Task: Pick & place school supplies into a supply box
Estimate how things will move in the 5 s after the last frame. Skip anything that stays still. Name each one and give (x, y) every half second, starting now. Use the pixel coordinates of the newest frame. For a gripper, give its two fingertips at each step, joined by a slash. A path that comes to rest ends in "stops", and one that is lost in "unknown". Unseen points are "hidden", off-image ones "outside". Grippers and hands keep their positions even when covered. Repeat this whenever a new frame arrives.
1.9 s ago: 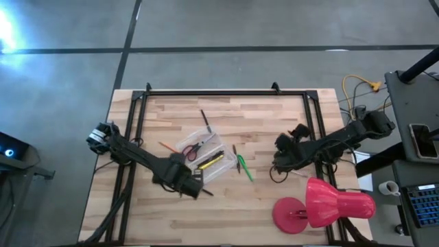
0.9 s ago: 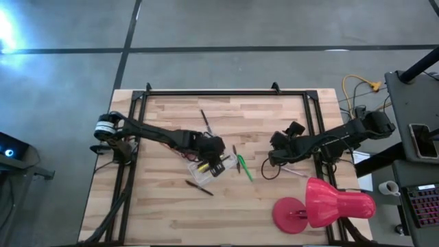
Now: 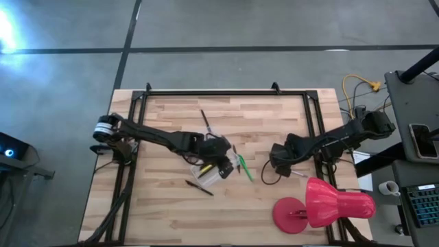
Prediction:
pale pink pen: (294, 172) (294, 172) hidden hidden hidden (220, 149) hidden hidden (210, 158) stops
robot's left gripper: (230, 161)/(232, 164) (237, 150)/(240, 153) (233, 152)/(235, 154) (228, 156)/(230, 159) (209, 156)/(212, 158) (203, 159)/(206, 161) (189, 176)/(192, 177) (185, 179)/(189, 181) (185, 181)/(188, 183) (195, 194)/(197, 197) (194, 183)/(195, 186)
robot's right gripper: (281, 160)/(284, 152) (283, 165)/(286, 157) (286, 174)/(287, 165) (283, 172)/(283, 168) (271, 160)/(271, 160) (238, 146)/(238, 145) (207, 159)/(207, 158) (210, 170)/(210, 169) (212, 172)/(211, 166) (218, 154)/(216, 145) (235, 144)/(235, 135)

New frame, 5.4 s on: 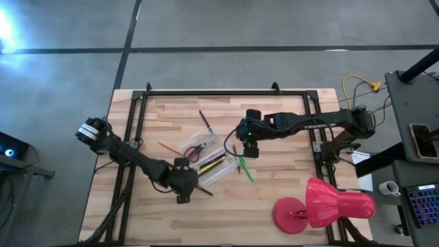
black ballpoint pen: (200, 188) (199, 188) (199, 193) (199, 198) (203, 191) (210, 166) (210, 163) hidden hidden (207, 168) (207, 168)
robot's left gripper: (193, 180)/(193, 184) (193, 184)/(193, 188) (190, 188)/(190, 189) (188, 202)/(188, 202) (201, 191)/(202, 192) (210, 163)/(210, 163) (207, 174)/(208, 175) (215, 169)/(219, 172) (208, 170)/(213, 174) (200, 180)/(204, 184) (190, 173)/(194, 178)
robot's right gripper: (241, 140)/(242, 131) (241, 137)/(242, 127) (242, 136)/(243, 127) (243, 135)/(244, 126) (248, 136)/(249, 127) (261, 139)/(264, 130) (264, 147)/(267, 139) (257, 160)/(261, 153) (255, 172)/(260, 165) (250, 179)/(255, 172) (247, 175)/(254, 170)

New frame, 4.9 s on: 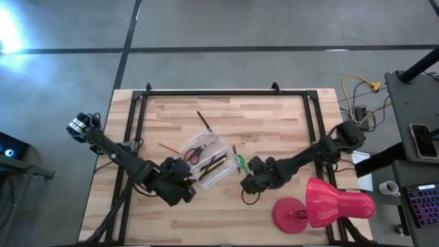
yellow pencil: (214, 166) (214, 166) (214, 166) (214, 166) (214, 166) (214, 166) (214, 166) (213, 166) (213, 166) (210, 168) (206, 171)
black marker: (213, 162) (213, 162) (213, 162) (213, 162) (213, 162) (213, 162) (213, 162) (213, 162) (213, 162) (210, 164) (205, 167)
thin dark pen: (211, 170) (211, 170) (211, 170) (211, 170) (211, 170) (211, 170) (211, 170) (210, 170) (210, 170) (206, 172) (200, 174)
black ballpoint pen: (207, 168) (207, 168) (207, 168) (207, 168) (207, 168) (207, 168) (207, 168) (206, 168) (206, 168) (203, 169) (197, 172)
green pen: (245, 167) (246, 167) (252, 157) (251, 146) (218, 138) (208, 161) (211, 165) (213, 169) (214, 169) (211, 172) (206, 175)
robot's left gripper: (193, 175)/(196, 180) (182, 165)/(185, 169) (181, 165)/(184, 168) (182, 164)/(185, 169) (185, 160)/(188, 163) (186, 151)/(189, 153) stops
robot's right gripper: (247, 177)/(254, 171) (249, 173)/(255, 168) (259, 171)/(259, 170) (255, 154)/(256, 153) (224, 140)/(224, 139) (217, 163)/(217, 162) (223, 170)/(222, 167) (220, 155)/(220, 149) (237, 144)/(241, 140) (233, 154)/(238, 151) (237, 154)/(241, 151)

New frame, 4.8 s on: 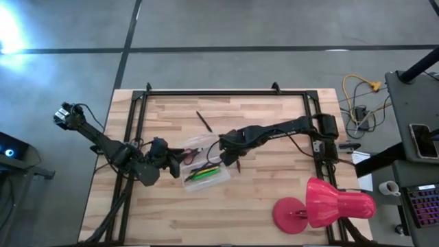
dark grey pen: (237, 159) (237, 159) (238, 158) (232, 152) (215, 149) (203, 165) stops
robot's left gripper: (185, 151)/(188, 154) (185, 151)/(188, 154) (185, 151)/(188, 154) (185, 151)/(188, 154) (185, 150)/(188, 154) (186, 149)/(189, 154) (186, 150)/(188, 154) (185, 149)/(188, 154) (169, 151)/(172, 155) (173, 146)/(174, 151) (173, 143)/(174, 149)
robot's right gripper: (232, 155)/(237, 152) (234, 155)/(239, 152) (236, 154)/(239, 152) (238, 152)/(239, 151) (209, 145)/(209, 145) (197, 169)/(197, 168) (202, 172)/(202, 168) (208, 146)/(211, 139) (215, 138)/(217, 130) (226, 130)/(228, 122) (228, 131)/(231, 123)

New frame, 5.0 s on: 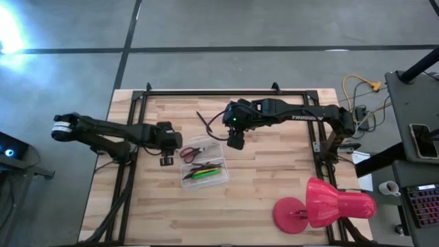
clear plastic supply box: (203, 163) (203, 163) (203, 163) (203, 163) (202, 163) (202, 164) (202, 164) (200, 167) (197, 170) stops
red-handled scissors: (193, 153) (193, 153) (193, 153) (192, 154) (190, 158) (190, 158) (190, 158) (188, 160) stops
yellow pencil: (207, 171) (207, 171) (207, 171) (208, 171) (208, 171) (208, 171) (208, 171) (204, 174) (200, 177) stops
black marker: (204, 168) (204, 168) (204, 168) (205, 168) (206, 168) (206, 168) (206, 168) (202, 171) (198, 174) stops
thin dark pen: (199, 174) (199, 174) (199, 174) (200, 175) (201, 176) (201, 176) (201, 176) (197, 179) (192, 182) stops
pale pink pen: (203, 166) (203, 166) (203, 166) (203, 166) (204, 166) (204, 166) (204, 166) hidden hidden hidden (196, 173)
black ballpoint pen: (196, 171) (196, 171) (196, 171) (197, 172) (198, 174) (198, 174) (198, 174) (194, 176) (190, 179) stops
dark grey pen: (206, 165) (206, 165) (206, 165) (206, 165) (206, 165) (206, 165) (206, 165) (204, 168) (201, 172) stops
robot's left gripper: (173, 143)/(174, 149) (173, 148)/(172, 153) (172, 149)/(171, 153) (173, 157)/(173, 157) (165, 166)/(165, 166) (168, 147)/(168, 148) (202, 145)/(202, 146) (202, 173)/(202, 173) (196, 182)/(196, 182) (197, 174)/(198, 177) (191, 145)/(193, 147)
robot's right gripper: (228, 131)/(231, 123) (234, 139)/(236, 131) (233, 139)/(236, 131) (233, 139)/(235, 131) (232, 139)/(234, 131) (230, 138)/(232, 131) (230, 138)/(233, 130) (237, 134)/(241, 127) (237, 136)/(241, 128) (228, 135)/(231, 128) (218, 133)/(222, 128)

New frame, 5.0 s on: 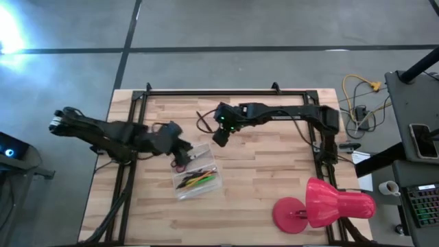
robot's left gripper: (191, 145)/(193, 147) (189, 140)/(191, 142) (190, 141)/(192, 143) (190, 141)/(192, 143) (190, 141)/(192, 143) (190, 142)/(192, 144) (190, 142)/(192, 144) (190, 142)/(192, 144) (190, 142)/(192, 144) (184, 142)/(185, 143) (169, 145)/(171, 145)
robot's right gripper: (218, 133)/(222, 128) (207, 124)/(211, 119) (207, 123)/(210, 120) (215, 128)/(215, 128) (207, 126)/(207, 125) (208, 125)/(212, 122) (208, 130)/(213, 126) (212, 129)/(214, 127) (204, 125)/(204, 124) (203, 126)/(203, 126) (209, 116)/(209, 116)

